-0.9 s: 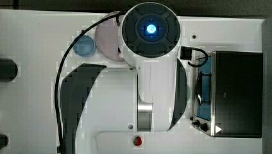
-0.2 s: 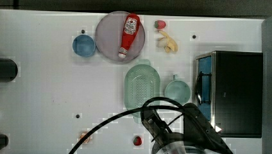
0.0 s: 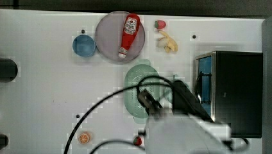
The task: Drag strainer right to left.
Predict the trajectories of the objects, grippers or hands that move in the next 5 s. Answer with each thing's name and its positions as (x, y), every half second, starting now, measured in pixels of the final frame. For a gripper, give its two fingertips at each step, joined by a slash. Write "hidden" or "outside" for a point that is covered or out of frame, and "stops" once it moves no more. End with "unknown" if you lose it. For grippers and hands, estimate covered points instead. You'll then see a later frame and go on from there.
green oval strainer: (142, 91) (142, 91) (142, 92) (142, 92) (140, 93) (131, 91) (115, 92) (104, 90) (91, 86) (76, 83) (59, 89)
gripper: (168, 125)/(148, 98) (155, 114)/(145, 95) (150, 104)/(146, 85) (144, 95)/(142, 77) (134, 106)/(132, 89) (120, 105)/(118, 88) (105, 103)/(103, 86) (94, 100)/(94, 83) (78, 97)/(78, 80) (63, 91)/(64, 74) (49, 99)/(50, 82)

